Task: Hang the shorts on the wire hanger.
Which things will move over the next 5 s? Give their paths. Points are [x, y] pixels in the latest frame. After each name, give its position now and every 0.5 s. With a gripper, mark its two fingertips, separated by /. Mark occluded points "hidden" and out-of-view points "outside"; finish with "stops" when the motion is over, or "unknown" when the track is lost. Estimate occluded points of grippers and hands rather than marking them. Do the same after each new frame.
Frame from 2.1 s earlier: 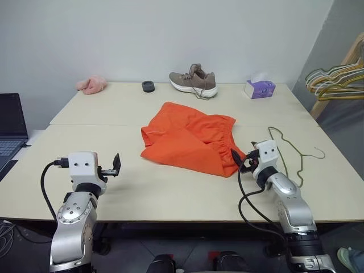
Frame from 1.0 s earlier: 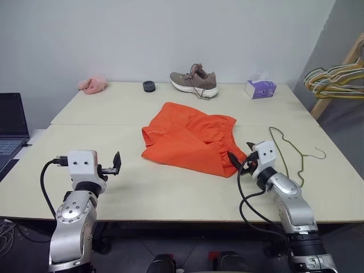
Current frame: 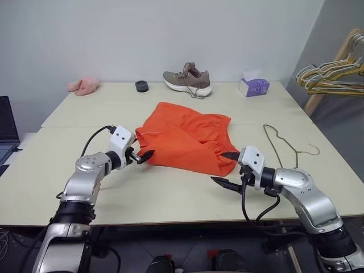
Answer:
orange shorts: [187, 139] [177, 142] [177, 145] [174, 148] [171, 151] [170, 152] [170, 153] [169, 154] [169, 152] [166, 152] [156, 170]
olive green wire hanger: [287, 152] [278, 149] [278, 149] [278, 149] [278, 149] [278, 149] [278, 149] [278, 149] [278, 149] [279, 149] [282, 151]
left gripper: [135, 139]/[155, 150] [143, 160]/[159, 168] [150, 169]/[151, 171] [139, 172]/[140, 174] [131, 173]/[132, 174] [133, 161]/[135, 162] [134, 150]/[138, 150] [141, 151]/[144, 153] [142, 150]/[145, 152] [130, 156]/[133, 157] [134, 199]/[137, 201]
right gripper: [210, 177]/[220, 154] [214, 178]/[224, 154] [224, 168]/[225, 144] [225, 168]/[222, 155] [223, 168]/[223, 165] [220, 170]/[220, 167] [217, 173]/[217, 170] [216, 173]/[216, 171] [216, 173]/[216, 170] [217, 172]/[217, 169] [216, 181]/[216, 174]

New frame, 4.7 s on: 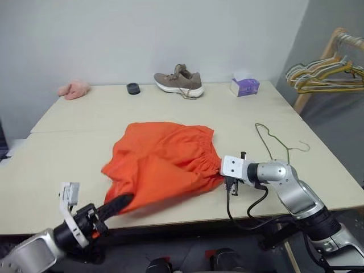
orange shorts: [161, 163] [153, 175] [153, 175] [150, 172] [162, 162] [184, 156] [190, 158] [187, 160] [186, 162] stops
olive green wire hanger: [280, 150] [283, 152] [283, 152] [281, 151] [281, 150] [279, 149] [278, 149] [278, 149] [277, 148] [275, 148] [272, 147]
left gripper: [132, 194]/[134, 196] [136, 203]/[138, 205] [143, 204]/[147, 204] [140, 201]/[152, 203] [138, 194]/[150, 197] [134, 184]/[142, 188] [136, 177]/[145, 181] [144, 169]/[153, 172] [147, 164]/[157, 177] [156, 168]/[163, 188] [158, 173]/[161, 186]
right gripper: [218, 172]/[218, 169] [216, 187]/[215, 177] [200, 169]/[208, 151] [197, 172]/[204, 160] [213, 154]/[216, 148] [237, 153]/[237, 149] [237, 170]/[241, 159] [226, 185]/[231, 164] [231, 191]/[233, 170] [234, 198]/[233, 176] [235, 193]/[233, 171]

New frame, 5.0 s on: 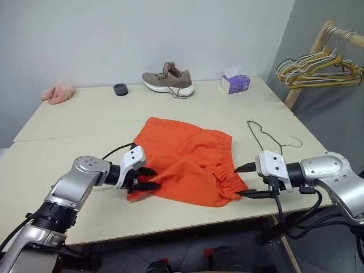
orange shorts: [184, 163] [182, 160] [173, 145] [168, 131] [164, 163] [164, 177] [167, 177] [166, 175] [161, 174] [157, 175] [155, 175]
olive green wire hanger: [272, 147] [271, 147] [274, 147] [269, 147] [271, 148] [274, 149] [279, 151] [279, 150] [272, 148] [266, 146] [263, 146]
left gripper: [158, 173]/[161, 186] [151, 164]/[155, 168] [135, 154]/[136, 156] [132, 151]/[133, 154] [124, 207]/[125, 210] [122, 232]/[123, 234] [121, 205]/[127, 219] [137, 161]/[147, 182] [156, 138]/[168, 159] [163, 119]/[176, 142] [160, 120]/[173, 142]
right gripper: [235, 193]/[233, 171] [227, 200]/[224, 178] [223, 163]/[223, 159] [227, 119]/[226, 117] [228, 167]/[227, 165] [229, 191]/[229, 188] [231, 201]/[227, 183] [236, 168]/[243, 146] [263, 149]/[273, 140] [269, 149]/[276, 142] [267, 149]/[273, 145]

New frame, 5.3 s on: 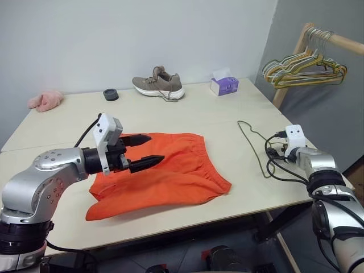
olive green wire hanger: [262, 146] [253, 140] [243, 133] [217, 133] [195, 135] [189, 139] [188, 147] [193, 151] [197, 155] [197, 156] [202, 154]
left gripper: [152, 138]/[165, 156] [144, 134]/[158, 151] [136, 128]/[152, 142] [140, 131]/[154, 144] [156, 150]/[164, 163] [162, 159]/[164, 161] [161, 160]/[163, 163] [163, 162]/[164, 164] [164, 163]/[166, 166] [164, 161]/[166, 165] [160, 153]/[163, 159]
right gripper: [267, 149]/[270, 147] [259, 141]/[262, 139] [251, 131]/[253, 129] [225, 128]/[226, 126] [204, 128]/[204, 125] [200, 131]/[200, 129] [212, 140]/[214, 121] [225, 169]/[228, 144] [217, 176]/[217, 157] [218, 172]/[218, 164] [222, 168]/[223, 165]

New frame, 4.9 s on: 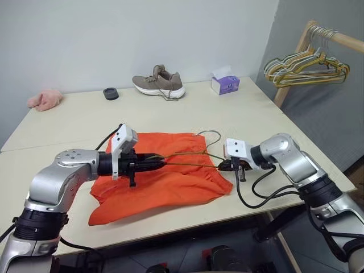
orange shorts: [155, 175] [154, 177] [154, 177] [155, 177] [160, 176] [163, 176] [160, 171] [157, 167] [154, 166] [150, 173] [150, 176]
olive green wire hanger: [197, 156] [223, 147] [254, 152] [250, 158] [247, 160] [239, 155] [224, 145] [209, 135] [196, 133] [187, 139] [188, 141]
left gripper: [164, 158]/[167, 163] [144, 134]/[151, 141] [144, 171]/[151, 184] [151, 176]/[157, 192] [154, 173]/[162, 188] [154, 167]/[162, 182] [144, 143]/[155, 160] [134, 119]/[149, 137] [134, 107]/[149, 129] [146, 127]/[159, 149] [157, 148]/[159, 150]
right gripper: [217, 168]/[218, 165] [242, 167]/[243, 165] [267, 181]/[268, 179] [264, 187]/[265, 185] [260, 192]/[262, 191] [255, 184]/[257, 182] [240, 172]/[241, 170] [225, 160]/[226, 158] [214, 152]/[215, 149] [208, 150]/[209, 148] [210, 151]/[210, 148]

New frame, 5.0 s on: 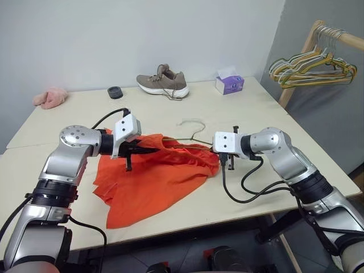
orange shorts: [150, 176] [150, 177] [145, 179] [145, 177] [142, 177] [142, 177] [143, 176] [143, 176] [145, 176] [163, 174] [169, 172]
olive green wire hanger: [188, 141] [184, 136] [182, 130] [180, 126] [179, 126] [179, 125] [178, 127] [178, 127] [181, 127] [179, 131] [175, 134]
left gripper: [157, 148]/[159, 150] [155, 151]/[157, 153] [151, 148]/[152, 150] [149, 145]/[151, 147] [148, 146]/[150, 147] [148, 145]/[150, 147] [148, 146]/[150, 148] [149, 147]/[151, 148] [151, 148]/[152, 149] [149, 153]/[150, 155] [144, 155]/[145, 157]
right gripper: [210, 151]/[210, 148] [236, 151]/[239, 130] [210, 171]/[222, 155] [211, 177]/[224, 164] [193, 176]/[208, 165] [192, 173]/[207, 163] [204, 164]/[220, 155] [196, 164]/[212, 154] [198, 163]/[203, 159] [223, 154]/[225, 151] [231, 151]/[233, 149]

